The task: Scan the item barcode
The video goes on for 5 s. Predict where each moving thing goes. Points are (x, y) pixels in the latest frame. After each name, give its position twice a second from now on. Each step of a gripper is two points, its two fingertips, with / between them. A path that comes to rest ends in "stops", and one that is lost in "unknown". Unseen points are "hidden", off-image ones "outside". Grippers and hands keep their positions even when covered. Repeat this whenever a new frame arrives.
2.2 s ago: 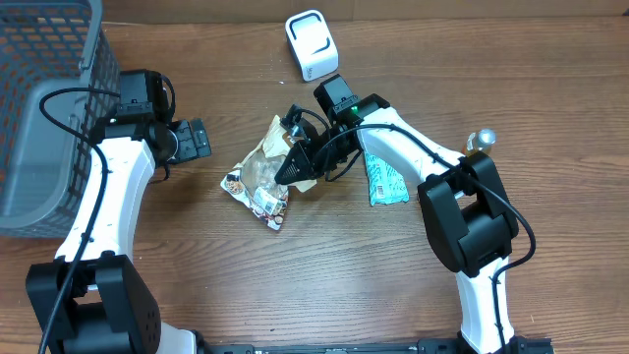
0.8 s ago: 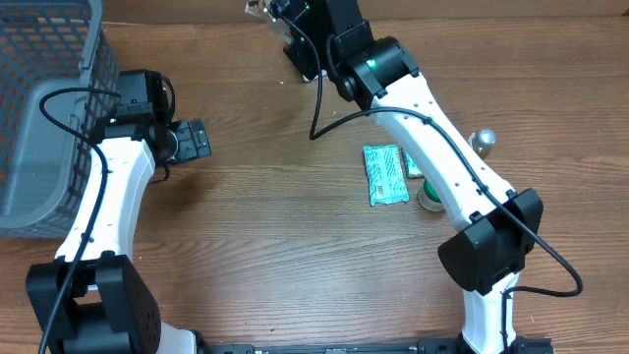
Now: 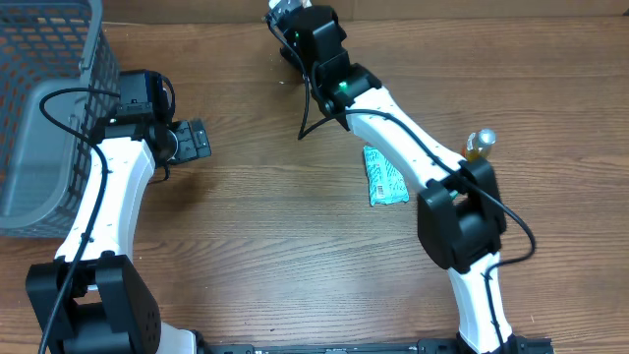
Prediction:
beige snack bag: hidden hidden (290, 6) hidden hidden (314, 131) (325, 148) (324, 160) stops
robot's right gripper: (303, 19)/(303, 19) (307, 16)/(307, 16) (308, 24)/(308, 24) (305, 33)/(305, 33) (312, 24)/(312, 24) (318, 109)/(318, 109) (335, 155)/(338, 154) (341, 156)/(370, 147) (345, 141)/(388, 135) stops

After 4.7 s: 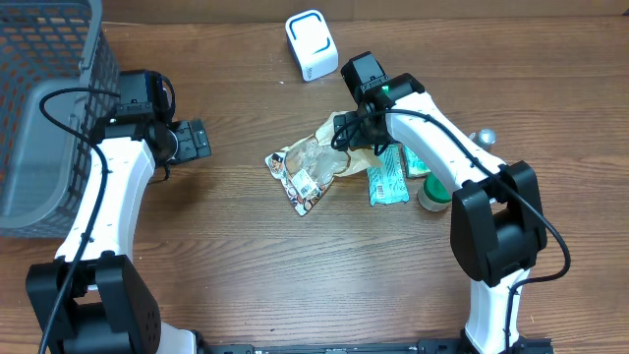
robot's left gripper: (155, 157)/(202, 144) (155, 157)/(202, 144) (155, 157)/(202, 144) (163, 156)/(210, 144) (172, 184)/(222, 175) (175, 205)/(223, 196) (191, 146)/(238, 143) (206, 182)/(249, 182) (210, 207)/(251, 206) (207, 216)/(248, 215) (198, 224)/(240, 221)

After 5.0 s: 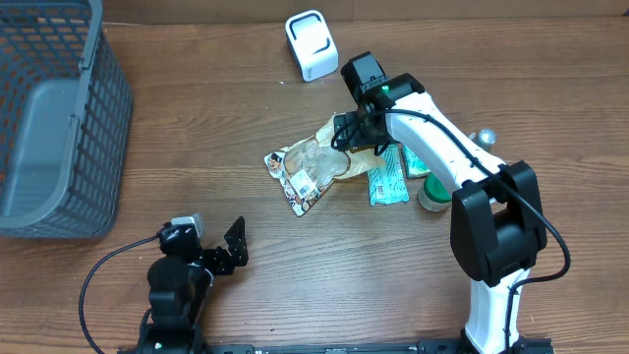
robot's left gripper: (198, 224)/(240, 221) (186, 209)/(233, 210) (181, 206)/(230, 209) stops
robot's right gripper: (346, 140)/(390, 135) (346, 140)/(390, 135) (346, 140)/(390, 135) (346, 140)/(390, 135) (346, 140)/(390, 135) (346, 140)/(390, 135) (346, 140)/(390, 135) (357, 97)/(410, 94) (389, 79)/(451, 76) (466, 127)/(536, 127) (483, 205)/(546, 211)

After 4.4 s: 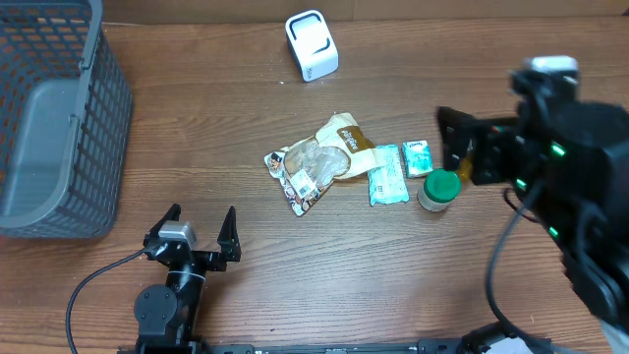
robot's right gripper: (448, 115)/(518, 112) (483, 195)/(548, 200) (489, 231)/(550, 236) (498, 231)/(559, 233) (487, 197)/(547, 186) (465, 193)/(520, 180) (440, 197)/(488, 190) (435, 201)/(484, 195) stops

